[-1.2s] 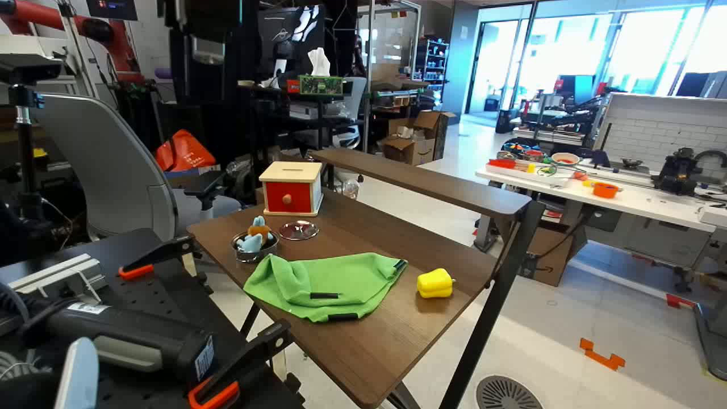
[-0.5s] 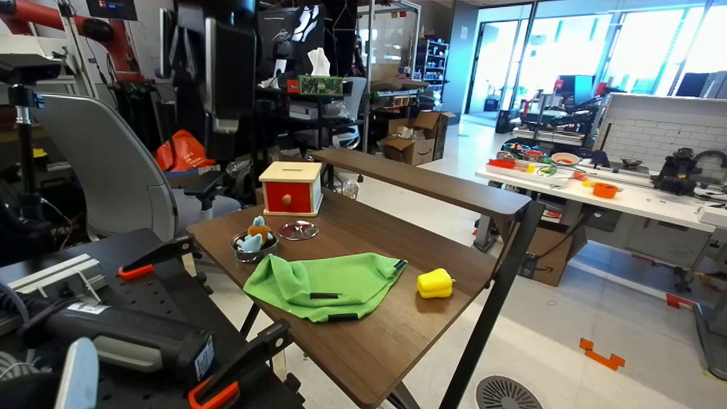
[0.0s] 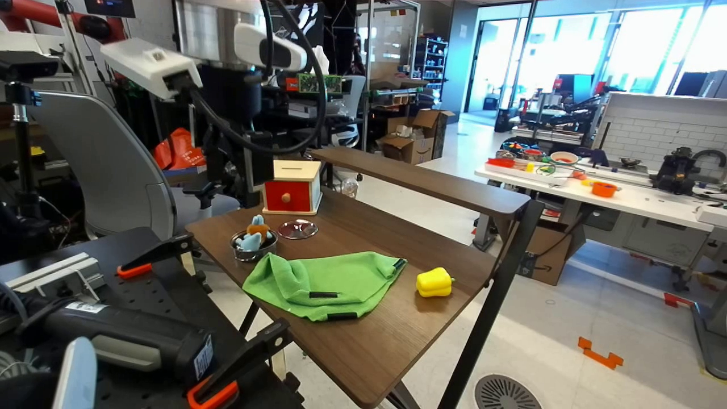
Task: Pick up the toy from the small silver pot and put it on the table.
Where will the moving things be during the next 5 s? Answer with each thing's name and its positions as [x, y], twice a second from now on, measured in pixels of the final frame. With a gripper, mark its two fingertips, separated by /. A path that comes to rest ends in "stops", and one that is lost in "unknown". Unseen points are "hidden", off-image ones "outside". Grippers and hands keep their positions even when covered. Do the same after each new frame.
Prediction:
gripper: [252, 206]/[219, 183] [258, 204]/[228, 184] [262, 230]/[234, 211] [261, 240]/[243, 228] [259, 234]/[254, 231] [260, 234]/[255, 231] [267, 240]/[248, 227] [270, 228]/[244, 212] [274, 234]/[246, 217] [269, 239]/[254, 230] [264, 238]/[262, 237]

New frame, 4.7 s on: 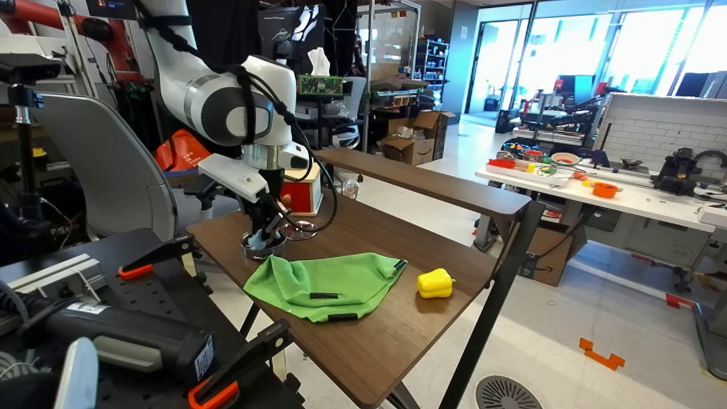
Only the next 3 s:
blue and brown plush toy: [261, 237] [260, 237] [249, 213] [308, 187] [346, 204] [356, 230] [357, 236]
gripper: [267, 238]/[257, 232] [263, 239]/[261, 238] [246, 213]/[244, 213] [308, 182]/[306, 181] [348, 200]/[346, 199] [358, 226]/[356, 225] [365, 236]/[353, 227]

